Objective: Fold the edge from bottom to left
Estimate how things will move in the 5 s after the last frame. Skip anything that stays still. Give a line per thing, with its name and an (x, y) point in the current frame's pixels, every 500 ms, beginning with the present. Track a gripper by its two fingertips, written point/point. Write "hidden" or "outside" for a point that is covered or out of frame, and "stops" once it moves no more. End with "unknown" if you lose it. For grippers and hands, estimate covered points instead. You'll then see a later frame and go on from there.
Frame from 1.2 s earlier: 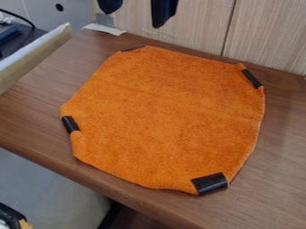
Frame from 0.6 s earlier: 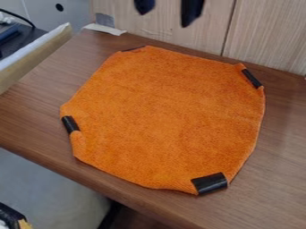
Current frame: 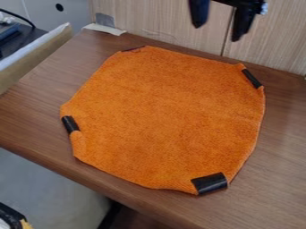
orange cloth with black taped corners: (164, 118) (164, 118) (164, 118) (164, 118) (164, 118) (166, 115) (170, 112) (154, 121) (154, 126) stops
black robot gripper: (197, 27)/(235, 41) (230, 51)/(266, 65) (239, 76)/(272, 89) (244, 83)/(266, 92) (249, 90)/(261, 95) (243, 71)/(250, 74) (228, 35)/(234, 37) (168, 65)/(176, 68) (147, 102)/(154, 105) (137, 120)/(147, 123) (133, 116)/(154, 125)

